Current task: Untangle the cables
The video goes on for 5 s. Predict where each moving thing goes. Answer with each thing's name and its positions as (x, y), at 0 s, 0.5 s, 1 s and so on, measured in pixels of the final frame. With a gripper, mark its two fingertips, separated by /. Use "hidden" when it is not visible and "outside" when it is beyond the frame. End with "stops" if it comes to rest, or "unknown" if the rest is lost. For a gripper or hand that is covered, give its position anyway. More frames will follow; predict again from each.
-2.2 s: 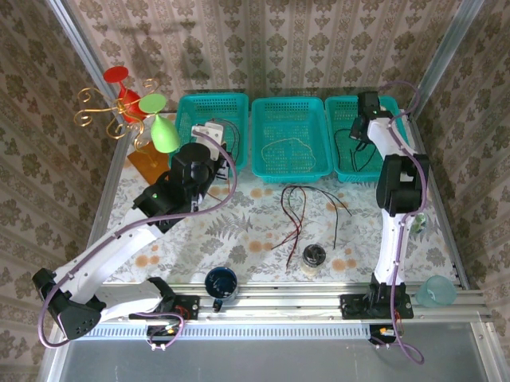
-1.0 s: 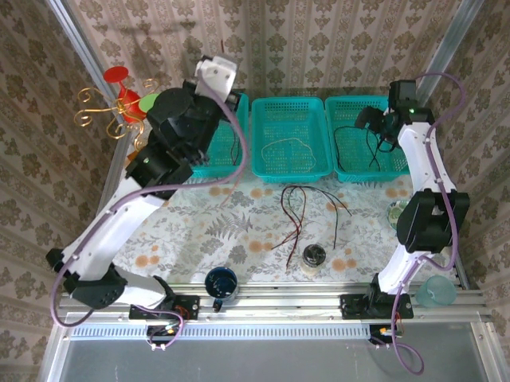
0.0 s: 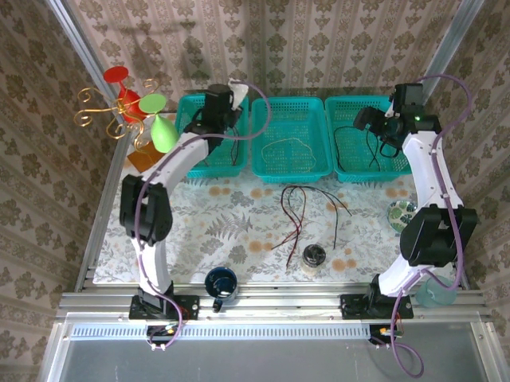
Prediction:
red cable: (219, 130) (217, 136) stops
white cable: (306, 209) (306, 209) (306, 209) (306, 209) (306, 209) (306, 209) (306, 209) (309, 202) (322, 196) (319, 164) (318, 164)
black cable: (308, 213) (308, 213) (308, 213) (308, 213) (308, 213) (308, 213) (309, 213) (311, 205) (324, 191) (320, 156) (320, 156)
black cable: (303, 213) (303, 213) (303, 213) (303, 213) (303, 213) (303, 213) (303, 213) (305, 214) (320, 218) (313, 220) (313, 220)
red cable: (297, 223) (297, 223) (297, 223) (297, 223) (297, 223) (297, 223) (297, 223) (300, 223) (312, 223) (305, 224) (305, 224)
robot's left gripper: (226, 98)/(227, 99) (227, 139)/(227, 139) (213, 142)/(233, 143) (214, 100)/(241, 105) (229, 138)/(254, 145) (241, 148)/(265, 154) (243, 152)/(267, 158) (255, 150)/(278, 157) (271, 148)/(293, 159) (286, 133)/(302, 153) (284, 110)/(297, 123)
robot's right gripper: (361, 122)/(387, 135) (356, 131)/(382, 144) (349, 152)/(376, 164) (338, 189)/(363, 198) (337, 217)/(351, 221) (334, 226)/(341, 228) (338, 227)/(338, 227) (342, 196)/(342, 197) (348, 156)/(349, 156) (343, 134)/(343, 134) (338, 134)/(339, 134)

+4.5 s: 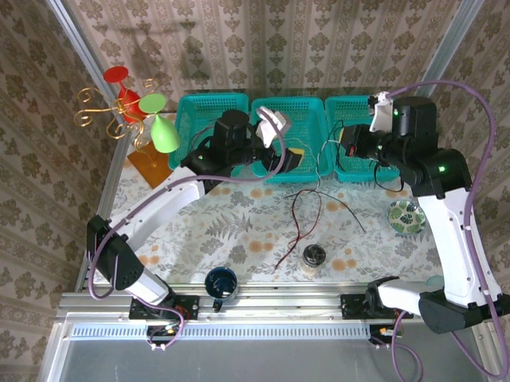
white cable: (319, 164) (318, 164) (316, 166) (314, 169) (312, 152) (308, 145) (309, 139) (309, 137) (307, 135) (327, 124) (367, 114)
black cable: (320, 156) (320, 156) (317, 158) (309, 153) (301, 140) (303, 126) (303, 125) (302, 123) (300, 122) (309, 105) (267, 94)
black cable: (313, 220) (313, 220) (313, 220) (311, 218) (308, 216) (306, 215) stops
robot's left gripper: (286, 132)/(302, 153) (284, 109)/(297, 122) (301, 112)/(312, 136) (322, 132)/(323, 133) (313, 108)/(314, 109) (307, 97)/(308, 98) (310, 101)/(311, 101) (307, 97)/(308, 97) (308, 97)/(308, 98) (293, 76)/(293, 76) (215, 69)/(216, 69)
robot's right gripper: (342, 134)/(343, 134) (338, 135)/(339, 135) (337, 145)/(338, 145) (329, 150)/(337, 142) (345, 131)/(370, 127) (318, 126)/(335, 140) (312, 123)/(314, 125) (311, 116)/(319, 123) (308, 105)/(310, 108) (350, 89)/(351, 90) (415, 105)/(415, 106)

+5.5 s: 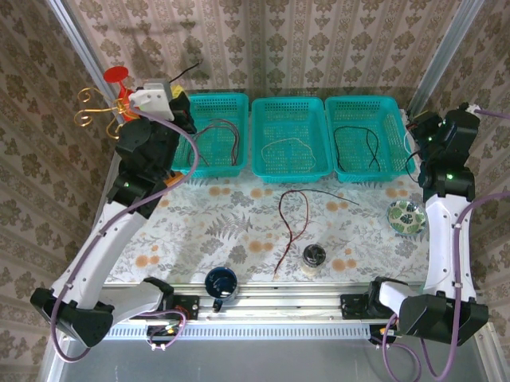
white cable: (410, 147) (383, 125) (352, 119) (312, 136) (293, 152) (289, 154) stops
black cable: (182, 115) (219, 139) (244, 159) (252, 174) (255, 182) (256, 184) (264, 176) (288, 148) (337, 112) (355, 134) (356, 143)
robot's left gripper: (179, 88)/(180, 88) (221, 121)/(222, 121) (251, 149)/(252, 149) (255, 160)/(255, 160) (251, 162)/(252, 162) (255, 164)/(256, 165) (259, 160)/(260, 160) (287, 121)/(288, 121) (349, 51)/(349, 52) (352, 91)/(352, 92) (352, 133)/(353, 133)
robot's right gripper: (424, 116)/(424, 116) (424, 66)/(424, 67) (383, 25)/(384, 26) (313, 70)/(314, 70) (290, 142)/(291, 142) (271, 145)/(272, 145) (270, 144)/(288, 148) (317, 123)/(338, 134) (372, 134)/(392, 151) (388, 144)/(407, 164) (378, 136)/(395, 154)

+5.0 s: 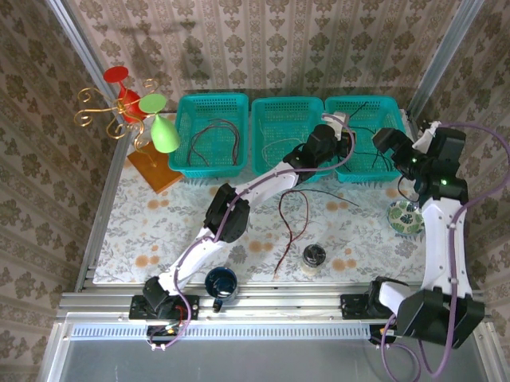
black cable: (356, 143) (358, 144) (359, 146) (359, 149) (361, 155) stops
robot's left gripper: (352, 133)/(353, 133) (354, 133)/(354, 133) (352, 136)/(354, 136) (337, 130)/(351, 135) (311, 114)/(326, 120) (289, 129)/(307, 136) (260, 173)/(278, 181) (256, 194)/(274, 202) (255, 193)/(273, 201) (251, 190)/(268, 197) (241, 180)/(259, 185)
robot's right gripper: (378, 136)/(395, 153) (353, 112)/(368, 126) (361, 111)/(361, 111) (370, 117)/(371, 118) (358, 150)/(358, 150) (352, 148)/(368, 155) (358, 144)/(380, 154) (352, 193)/(368, 204) (351, 196)/(362, 206) (349, 199)/(354, 203) (351, 195)/(352, 196)

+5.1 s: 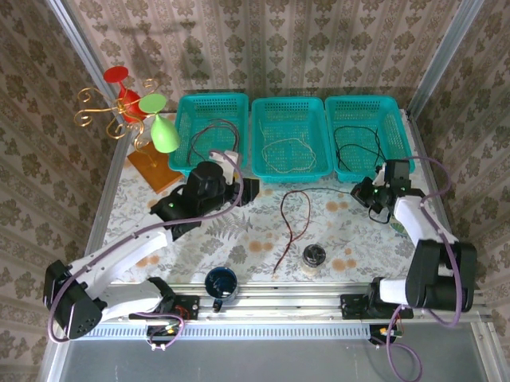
black cable: (304, 213) (310, 204) (306, 164) (299, 155) (291, 146) (275, 153) (270, 169) (290, 182) (289, 183) (287, 179) (286, 157)
red cable: (297, 224) (311, 223) (307, 185) (300, 176) (293, 167) (280, 170) (276, 182) (290, 191) (287, 193) (280, 185) (257, 162)
robot's left gripper: (239, 176)/(256, 181) (237, 163)/(255, 171) (252, 151)/(269, 161) (243, 119)/(259, 128) (253, 106)/(265, 114) (247, 124)/(259, 124) (245, 157)/(258, 153) (271, 173)/(282, 168) (291, 174)/(296, 170) (284, 163)/(284, 163) (256, 138)/(257, 138)
robot's right gripper: (352, 193)/(353, 193) (351, 160)/(351, 160) (344, 119)/(344, 119) (339, 96)/(339, 96) (327, 88)/(328, 88) (294, 117)/(295, 116) (286, 132)/(286, 131) (289, 139)/(289, 138) (295, 145)/(295, 144) (313, 146)/(314, 145) (338, 132)/(339, 131)

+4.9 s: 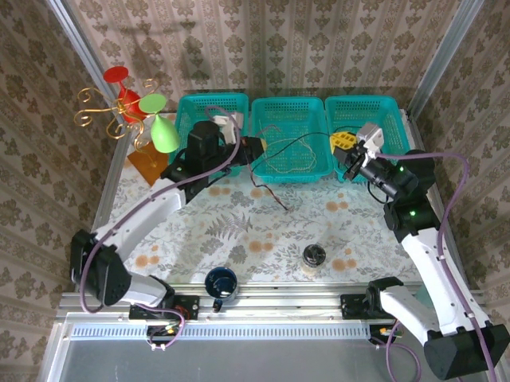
black cable: (283, 161) (300, 140) (318, 141) (333, 147) (352, 147) (359, 143) (365, 135) (372, 112) (378, 90) (360, 125) (349, 146)
red cable: (262, 165) (237, 151) (204, 156) (165, 162) (141, 172) (164, 185) (182, 196) (178, 203) (174, 209) stops
robot's left gripper: (264, 144)/(265, 144) (216, 127)/(217, 127) (162, 129)/(164, 129) (131, 139)/(132, 139) (80, 164)/(82, 164) (133, 156)/(135, 156) (166, 157)/(167, 157) (178, 165)/(179, 165) (177, 168)/(178, 168) (180, 169)/(181, 169) (183, 170)/(184, 170)
robot's right gripper: (332, 137)/(333, 136) (380, 120)/(381, 120) (410, 127)/(411, 127) (417, 138)/(418, 139) (425, 142)/(426, 142) (417, 128)/(418, 129) (418, 80)/(419, 80) (443, 29)/(444, 30) (432, 35)/(433, 36) (374, 129)/(375, 129) (367, 164)/(368, 164)

